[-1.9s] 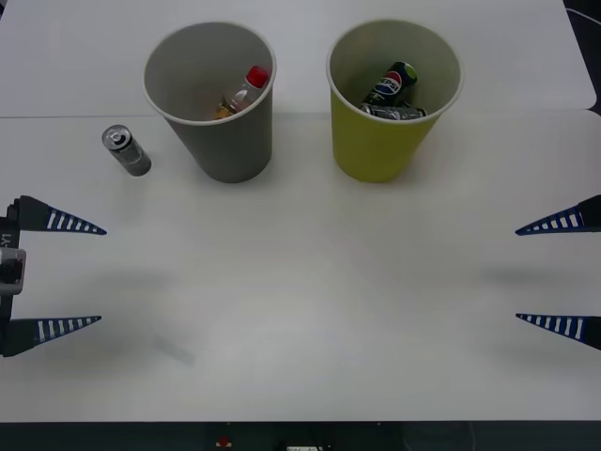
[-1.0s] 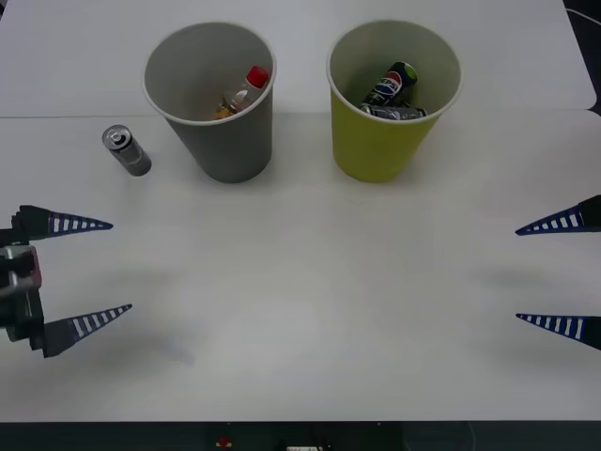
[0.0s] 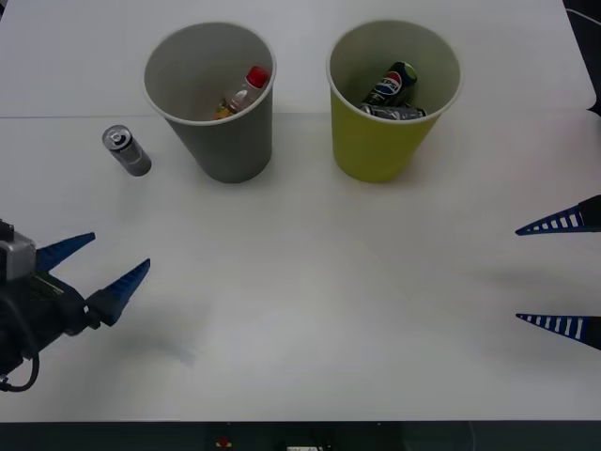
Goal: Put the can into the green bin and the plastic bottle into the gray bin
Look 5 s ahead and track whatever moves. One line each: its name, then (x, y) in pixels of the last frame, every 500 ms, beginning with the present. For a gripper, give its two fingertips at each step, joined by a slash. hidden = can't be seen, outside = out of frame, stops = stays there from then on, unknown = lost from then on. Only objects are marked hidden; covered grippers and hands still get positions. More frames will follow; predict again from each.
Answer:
silver and black soda can: (127, 150) (127, 150) (127, 150) (127, 150) (127, 150) (127, 150) (127, 150) (127, 150) (123, 150) (119, 156) (114, 165)
robot's left gripper: (144, 263)/(93, 239) (133, 245)/(82, 238) (112, 217)/(58, 217) (111, 199)/(57, 199) (118, 178)/(66, 181) (128, 162)/(79, 163) (138, 147)/(89, 148) (143, 143)/(94, 145) (130, 141)/(112, 142) (124, 143)/(122, 143) (122, 146)/(119, 146)

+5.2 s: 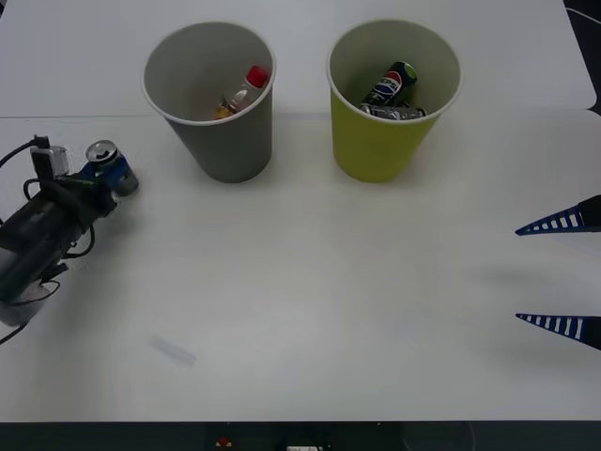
silver and black soda can: (112, 168) (90, 194) (70, 220) (100, 218) (144, 205) (191, 184) (246, 153) (300, 109) (354, 65) (395, 44) (409, 68)
robot's left gripper: (116, 160)/(114, 159) (98, 185)/(95, 184) (85, 212)/(82, 211) (113, 212)/(111, 211) (164, 194)/(161, 191) (205, 184)/(203, 181) (267, 142)/(264, 139) (328, 65)/(325, 63) (378, 27)/(375, 25) (409, 26)/(394, 19) (428, 39)/(372, 7)

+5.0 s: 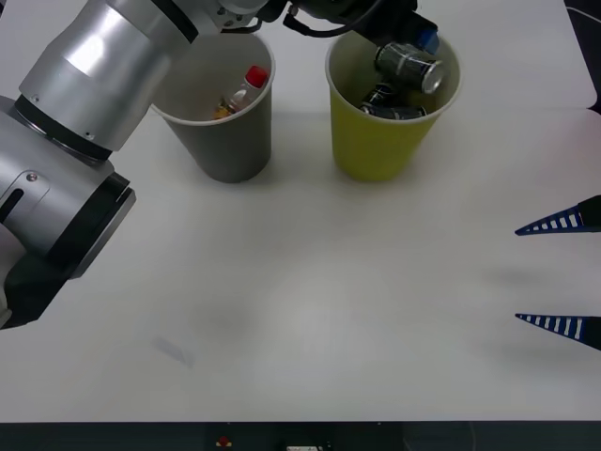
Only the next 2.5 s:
silver and black soda can: (409, 68) (408, 90) stops
robot's left gripper: (428, 39)/(372, 7) (365, 63)/(320, 18) (289, 111)/(258, 54) (210, 194)/(193, 123) (147, 268)/(138, 191) (99, 310)/(90, 233)

